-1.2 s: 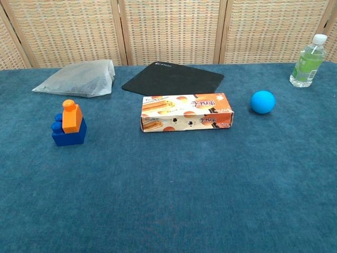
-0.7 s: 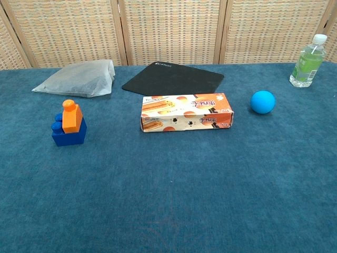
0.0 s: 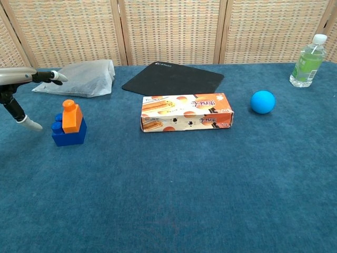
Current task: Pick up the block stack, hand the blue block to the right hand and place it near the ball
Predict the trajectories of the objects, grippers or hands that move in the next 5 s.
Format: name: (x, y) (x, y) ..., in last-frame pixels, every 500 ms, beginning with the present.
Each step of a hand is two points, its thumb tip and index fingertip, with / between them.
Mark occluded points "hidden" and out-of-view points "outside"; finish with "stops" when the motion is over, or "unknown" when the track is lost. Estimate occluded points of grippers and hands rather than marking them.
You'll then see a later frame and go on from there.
orange block: (72, 116) (72, 116) (73, 108) (60, 59) (77, 21) (131, 27) (153, 23) (160, 24) (166, 30) (119, 33) (67, 65)
blue block: (69, 130) (69, 130) (69, 123) (69, 80) (98, 33) (154, 35) (177, 29) (185, 27) (192, 29) (241, 40) (270, 93)
left robot hand: (41, 129)/(67, 80) (62, 133)/(79, 100) (76, 123)/(83, 102) (69, 69)/(72, 53) (83, 14)/(86, 20) (138, 15)/(139, 25) (160, 8)/(161, 21) (167, 7)/(169, 21) (173, 11)/(175, 25) (124, 20)/(124, 27) (75, 64)/(73, 54)
right robot hand: outside outside outside outside outside (273, 55)/(279, 0) (245, 52)/(243, 0) (213, 46)/(207, 1) (193, 39)/(189, 3) (244, 45)/(236, 21) (284, 89)/(267, 47)

